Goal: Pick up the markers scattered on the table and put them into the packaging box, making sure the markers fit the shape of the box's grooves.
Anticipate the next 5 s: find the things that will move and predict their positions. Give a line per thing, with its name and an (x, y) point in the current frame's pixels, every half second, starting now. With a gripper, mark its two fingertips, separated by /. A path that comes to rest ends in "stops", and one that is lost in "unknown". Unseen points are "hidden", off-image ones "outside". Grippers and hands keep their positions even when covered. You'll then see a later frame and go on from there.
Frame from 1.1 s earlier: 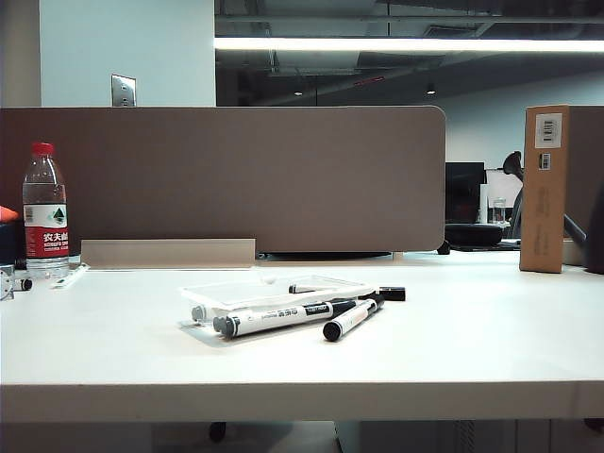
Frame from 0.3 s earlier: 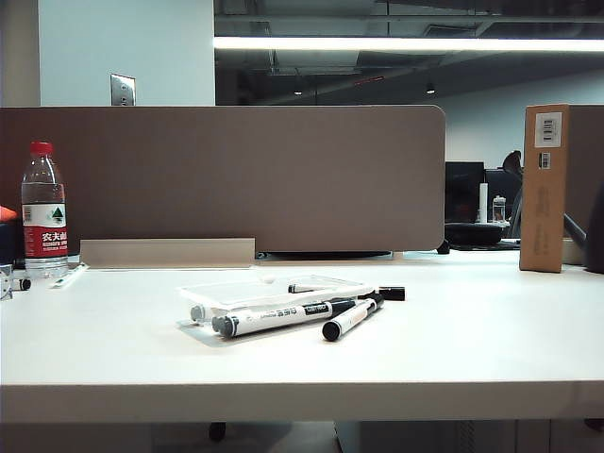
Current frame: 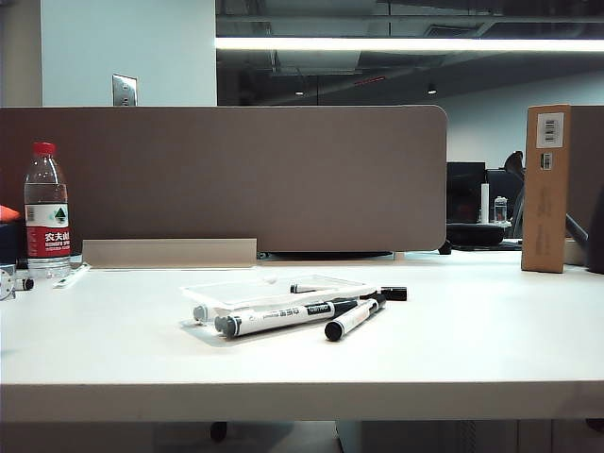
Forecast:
white marker with black cap: (347, 292) (347, 292) (347, 292) (347, 292) (347, 292) (352, 290) (348, 268) (309, 234) (254, 255) (265, 276) (278, 281)
robot's left gripper: (23, 4)/(23, 4) (172, 164)/(172, 164) (187, 160)/(187, 160) (214, 126)/(214, 126) (214, 127)/(214, 127) (211, 133)/(211, 133) (211, 133)/(211, 133) (198, 77)/(198, 77) (165, 20)/(165, 20) (149, 48)/(149, 48) (145, 55)/(145, 55)
robot's right gripper: outside outside (501, 84)/(503, 85) (374, 207)/(397, 208) (353, 290)/(372, 282) (357, 296)/(361, 295) (373, 263)/(376, 262) (332, 240)/(332, 239) (273, 262)/(271, 259) (285, 274)/(283, 271) (293, 273)/(291, 271)

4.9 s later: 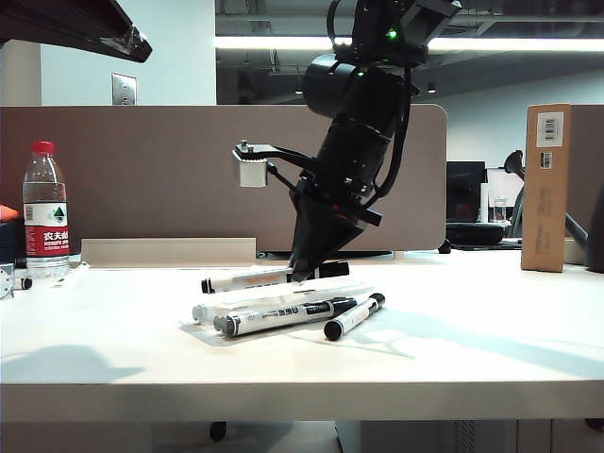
white marker with black cap: (276, 277) (284, 291) (275, 302) stops
white marker with black cap: (355, 317) (359, 317) (378, 319) (365, 318) (376, 319) (403, 318) (421, 312) (348, 243) (222, 249) hidden hidden
robot's left gripper: (145, 55)/(145, 55) (147, 52)/(147, 52) (151, 45)/(151, 45) (158, 49)/(158, 49) (159, 66)/(159, 66) (160, 69)/(160, 69) (160, 69)/(160, 69) (160, 69)/(160, 69) (147, 86)/(147, 86) (106, 125)/(106, 125) (104, 128)/(104, 128)
robot's right gripper: (294, 275)/(292, 272) (287, 274)/(282, 264) (358, 201)/(372, 199) (401, 262)/(446, 269) (378, 301)/(421, 311) (393, 308)/(413, 311) (408, 303)/(416, 305) (356, 208)/(361, 212) (297, 202)/(298, 203) (297, 190)/(298, 191) (296, 189)/(297, 191)

